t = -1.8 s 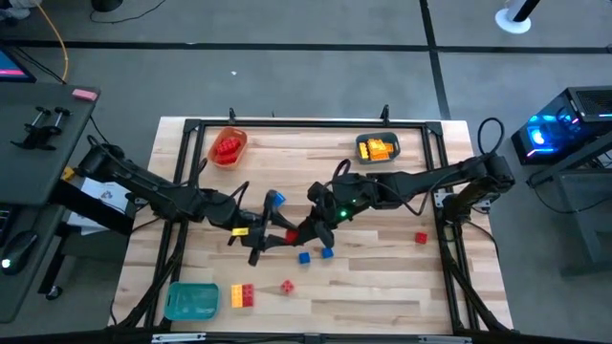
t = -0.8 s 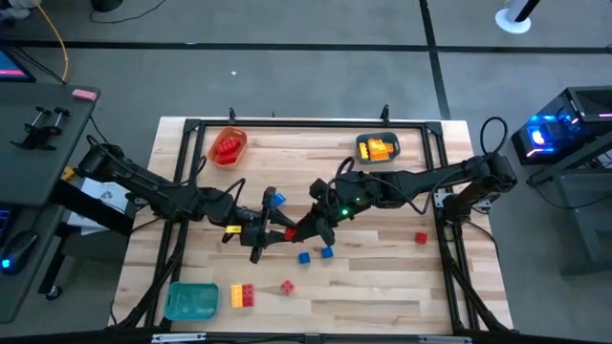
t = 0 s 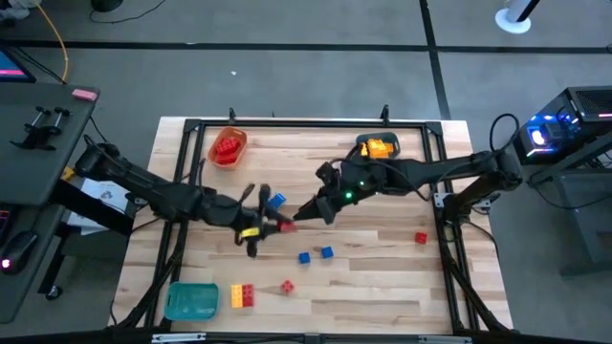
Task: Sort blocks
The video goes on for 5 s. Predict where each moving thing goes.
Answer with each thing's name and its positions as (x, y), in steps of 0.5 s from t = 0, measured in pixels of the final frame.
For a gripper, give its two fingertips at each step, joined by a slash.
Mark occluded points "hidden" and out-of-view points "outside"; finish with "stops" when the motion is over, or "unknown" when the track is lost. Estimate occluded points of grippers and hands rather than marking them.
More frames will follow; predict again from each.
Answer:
small red block: (287, 226) (237, 164) (235, 154) (233, 146) hidden (231, 146) stops
small red block: (421, 238) (421, 238) (421, 238) (421, 238) (421, 238) (421, 238) hidden hidden hidden (319, 180) (296, 171)
robot's left gripper: (292, 220)/(291, 225) (236, 162)/(239, 164) (228, 145)/(231, 146) (225, 134)/(236, 141) (261, 160)/(267, 166) (271, 198)/(274, 204) (271, 199)/(274, 205) (272, 198)/(275, 204) (279, 191)/(277, 200) (290, 176)/(293, 195) (292, 164)/(299, 181)
robot's right gripper: (298, 212)/(299, 210) (321, 213)/(324, 210) (352, 210)/(356, 206) (369, 226)/(373, 223) (385, 220)/(390, 216) (412, 232)/(420, 231) (421, 236)/(434, 238) (413, 237)/(423, 238) (360, 212)/(360, 212) (320, 179)/(320, 179) (297, 169)/(297, 169)

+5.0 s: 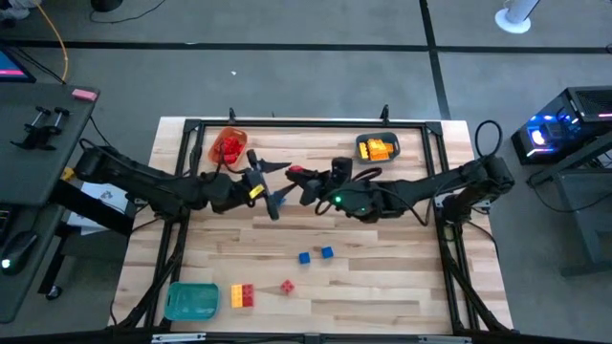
small red block: (296, 171) (294, 166) (293, 163) (292, 161) (293, 158) (264, 148) (240, 145) (230, 147) (224, 149) stops
robot's left gripper: (292, 164)/(299, 181) (292, 162)/(298, 180) (289, 152)/(297, 170) (292, 151)/(300, 167) (295, 156)/(296, 160) (273, 147)/(276, 150) (230, 156)/(233, 157) (228, 151)/(231, 152) (226, 143)/(238, 147) (257, 224)/(261, 233) (250, 278)/(247, 287)
robot's right gripper: (297, 169)/(297, 169) (296, 160)/(296, 160) (295, 160)/(295, 160) (293, 161)/(293, 161) (294, 160)/(294, 160) (315, 152)/(323, 149) (340, 153)/(348, 150) (339, 157)/(347, 154) (339, 161)/(347, 158) (341, 185)/(348, 180) (345, 189)/(353, 183)

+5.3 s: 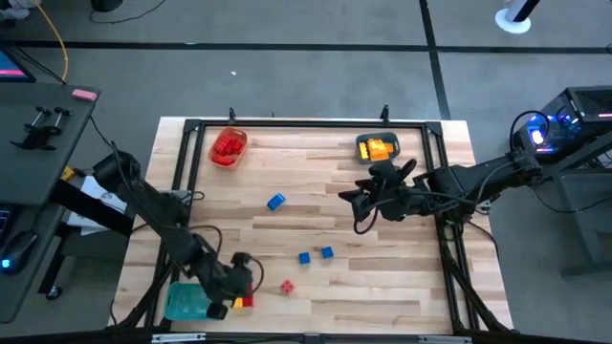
long red block: (248, 295) hidden (265, 257) (263, 255) hidden hidden hidden hidden (240, 154) (236, 142) (243, 152)
robot's left gripper: (247, 299)/(247, 299) (251, 296)/(251, 296) (265, 263)/(265, 263) (263, 248)/(263, 248) (257, 252)/(264, 256) (257, 252)/(269, 256) (254, 253)/(266, 257) (259, 243)/(264, 245) (233, 152)/(238, 155) (222, 143)/(228, 146) (222, 143)/(231, 147)
robot's right gripper: (347, 189)/(355, 183) (347, 191)/(355, 185) (347, 191)/(355, 186) (348, 191)/(356, 186) (350, 191)/(358, 185) (351, 191)/(358, 185) (351, 192)/(359, 185) (351, 192)/(359, 186) (346, 184)/(355, 180) (329, 190)/(337, 187) (328, 184)/(336, 179)

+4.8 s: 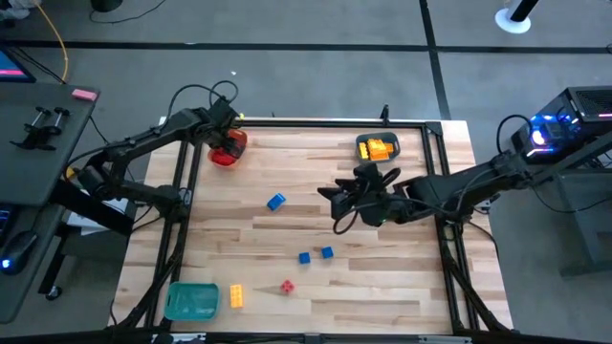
long red block: (236, 142) (252, 167) (258, 169) (258, 169) hidden (258, 169) (257, 168) (259, 168) (254, 163) (243, 155) (232, 146)
robot's left gripper: (222, 142)/(231, 146) (224, 145)/(233, 149) (225, 146)/(234, 150) (250, 156)/(258, 161) (254, 170)/(264, 170) (254, 171)/(263, 171) (250, 164)/(260, 162) (255, 167)/(264, 164) (256, 169)/(265, 170) (268, 165)/(273, 167) (231, 134)/(237, 136)

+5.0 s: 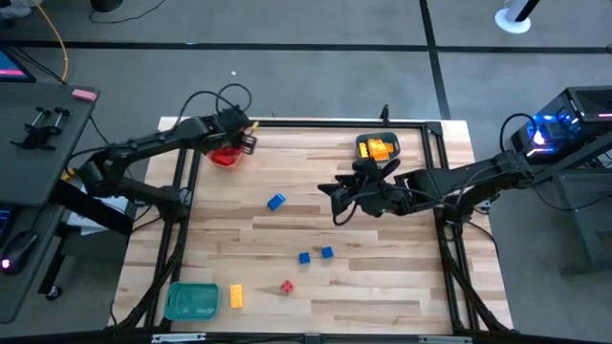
robot's left gripper: (231, 134)/(237, 136) (217, 147)/(225, 150) (217, 147)/(229, 152) (218, 149)/(230, 153) (224, 152)/(235, 156) (265, 159)/(272, 165) (267, 187)/(267, 198) (268, 194)/(273, 203) (266, 195)/(275, 203) (272, 195)/(281, 203) (277, 198)/(286, 206)
robot's right gripper: (327, 182)/(335, 178) (327, 182)/(334, 178) (327, 181)/(334, 177) (327, 181)/(334, 177) (327, 181)/(334, 177) (329, 180)/(337, 175) (348, 175)/(356, 170) (355, 179)/(363, 175) stops

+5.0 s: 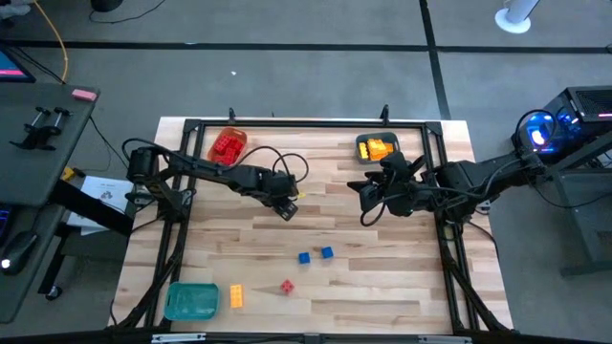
long blue block: hidden hidden hidden (265, 232) (190, 299) (195, 306) stops
robot's left gripper: (277, 198)/(286, 206) (276, 201)/(285, 209) (281, 202)/(284, 206) (263, 231)/(263, 237) (185, 298)/(185, 306) (185, 299)/(185, 312) (226, 253)/(226, 269) (300, 238)/(299, 253) (306, 254)/(307, 268) (305, 253)/(306, 261) (275, 219)/(276, 225)
robot's right gripper: (356, 180)/(364, 175) (356, 180)/(364, 175) (356, 179)/(365, 175) (346, 188)/(355, 183) (338, 195)/(346, 189) (338, 194)/(346, 188) (339, 215)/(346, 208) (342, 241)/(349, 233) (346, 237)/(353, 230) (346, 236)/(353, 228) (341, 222)/(349, 215)

